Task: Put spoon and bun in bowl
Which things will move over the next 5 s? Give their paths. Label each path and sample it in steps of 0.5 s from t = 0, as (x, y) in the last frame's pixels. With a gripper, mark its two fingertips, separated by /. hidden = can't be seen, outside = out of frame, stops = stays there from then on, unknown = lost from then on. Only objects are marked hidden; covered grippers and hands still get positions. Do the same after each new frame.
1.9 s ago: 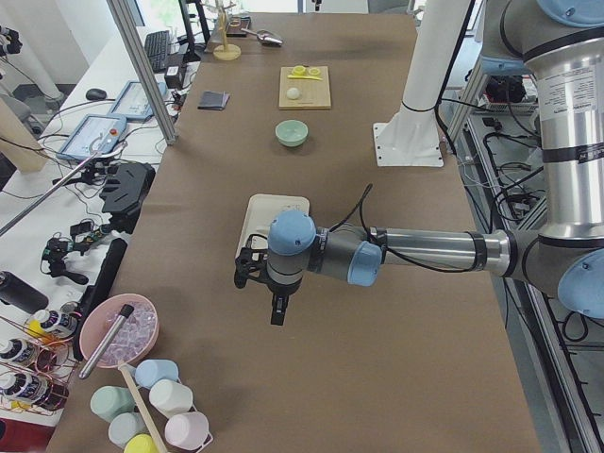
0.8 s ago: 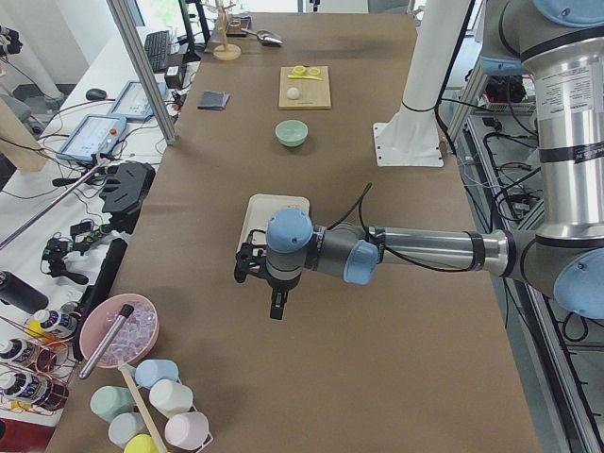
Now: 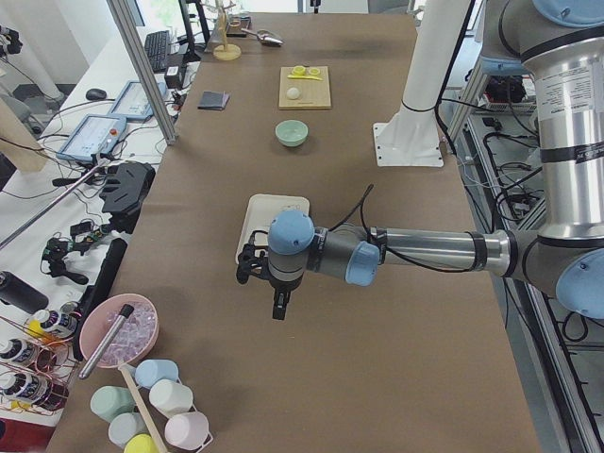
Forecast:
white spoon: hidden hidden hidden (279, 231) (279, 231) (279, 231) (279, 231) (279, 231) (279, 231) (279, 229) (278, 207)
robot's left gripper: (278, 311)/(285, 279) (274, 307)/(282, 275) (270, 297)/(278, 267) (262, 273)/(267, 244) (255, 240)/(259, 215) (256, 232)/(260, 210) (262, 233)/(267, 215) (269, 234)/(274, 220) (271, 234)/(274, 226) (272, 230)/(273, 226) (268, 196)/(270, 192)
robot's right gripper: (315, 15)/(311, 8) (314, 15)/(310, 9) (309, 18)/(306, 13) (306, 26)/(304, 20) (304, 29)/(302, 23) (299, 41)/(297, 35) (298, 49)/(297, 43) (299, 55)/(297, 49) (301, 59)/(298, 53) (301, 61)/(298, 55) (301, 65)/(297, 59)

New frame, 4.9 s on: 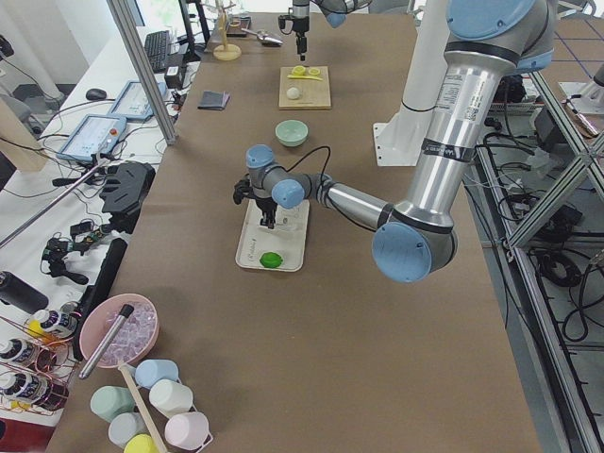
white spoon: (278, 226) (278, 159) (281, 134) (284, 123) (285, 126) (284, 131) (284, 132) (284, 133) (283, 133) hidden hidden
robot's left gripper: (270, 208)/(271, 205) (273, 163)/(274, 159) (280, 135)/(280, 131) (279, 125)/(279, 122) (281, 128)/(281, 125) (282, 132)/(282, 124) (282, 133)/(282, 117) (277, 135)/(278, 117) (267, 155)/(271, 136) (259, 170)/(266, 149) (257, 173)/(262, 152)
robot's right gripper: (301, 64)/(298, 57) (301, 73)/(297, 66) (300, 84)/(296, 76) (297, 89)/(293, 82) (297, 91)/(295, 86) (296, 89)/(296, 89) (295, 89)/(295, 89) (291, 91)/(291, 91) (295, 108)/(295, 108) (298, 123)/(298, 123) (298, 121)/(293, 115)

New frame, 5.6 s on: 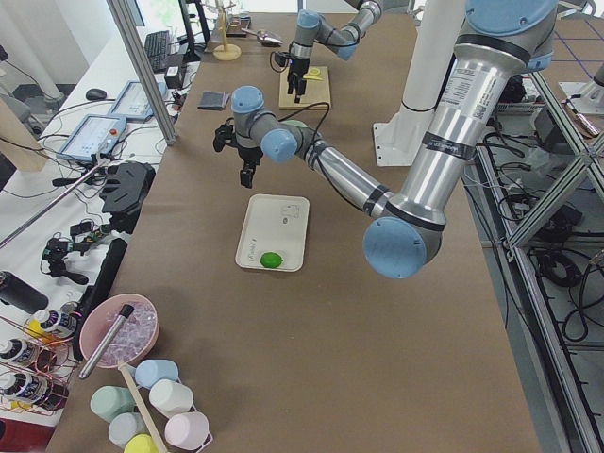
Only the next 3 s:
robot's left gripper: (244, 210)/(256, 189) (245, 275)/(261, 251) (263, 303)/(277, 275) (267, 304)/(278, 276) (271, 305)/(279, 275) (271, 306)/(280, 276) (274, 310)/(282, 281)
robot's right gripper: (290, 87)/(284, 80) (289, 52)/(284, 45) (299, 27)/(294, 20) (303, 19)/(299, 12) stops

